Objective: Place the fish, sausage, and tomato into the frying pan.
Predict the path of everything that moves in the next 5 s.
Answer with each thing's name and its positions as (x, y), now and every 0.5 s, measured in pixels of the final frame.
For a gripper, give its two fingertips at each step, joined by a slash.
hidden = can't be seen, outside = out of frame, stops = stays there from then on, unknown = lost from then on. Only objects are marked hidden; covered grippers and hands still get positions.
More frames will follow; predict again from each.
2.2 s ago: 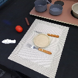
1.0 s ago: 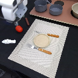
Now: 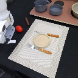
white toy fish: (9, 42) (9, 42) (9, 42) (8, 44) (10, 41) (18, 31) (28, 18) (38, 7) (44, 4) (49, 2) (53, 3)
gripper: (6, 41)/(11, 32) (7, 45)/(11, 36) (7, 46)/(11, 37) (7, 45)/(9, 41) (9, 43)/(11, 40) (20, 31)/(21, 28) (31, 15)/(31, 13) (39, 6)/(39, 4) (46, 3)/(45, 1) (51, 2)/outside (55, 2)/(54, 0)

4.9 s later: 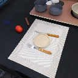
white toy fish: (53, 2) (55, 6) (57, 8) (56, 10) (56, 10) stops
gripper: (54, 2)/outside (57, 5)/(57, 3) (59, 8)/(58, 6) (60, 4)/outside (57, 2)/outside (51, 1)/outside (44, 4)/outside (37, 8)/(41, 3) (30, 15)/(35, 9) (21, 23)/(28, 18) (16, 27)/(23, 22)

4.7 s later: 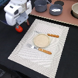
red tomato: (19, 29) (19, 29) (19, 29) (19, 29) (24, 26) (33, 16) (42, 9) (51, 3) (57, 5) (58, 8) (57, 10)
gripper: (18, 26)/(25, 20) (16, 28)/(23, 23) (16, 31)/(23, 25) (15, 32)/(22, 27) (21, 28)/(25, 25) (31, 17)/(34, 14) (42, 8)/(44, 4) (50, 5)/(52, 2) (56, 7)/(57, 3) (59, 8)/(60, 5) (59, 7)/(62, 1)

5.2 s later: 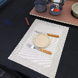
gripper: (58, 6)/(61, 0) (53, 2)/outside outside outside (34, 3)/(45, 2) (29, 9)/(39, 8) (25, 13)/(35, 12) (22, 16)/(31, 15) (21, 18)/(29, 16) (21, 20)/(30, 18) (21, 22)/(30, 20)

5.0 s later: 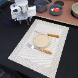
brown sausage: (27, 22) (27, 22) (29, 19) (30, 17) (36, 12) (43, 6) (48, 2) hidden hidden hidden (60, 3)
gripper: (21, 22)/(30, 20) (24, 22)/(29, 21) (26, 21)/(28, 21) (27, 18)/(29, 17) (33, 11)/(35, 10) (42, 3)/(44, 2) outside outside outside outside (60, 3)/(61, 2)

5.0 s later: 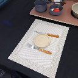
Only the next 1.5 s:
brown sausage: (60, 3) (59, 6) (59, 7) (59, 8)
gripper: (60, 3)/(61, 2) (60, 5)/(60, 3) (60, 5)/(61, 0) outside

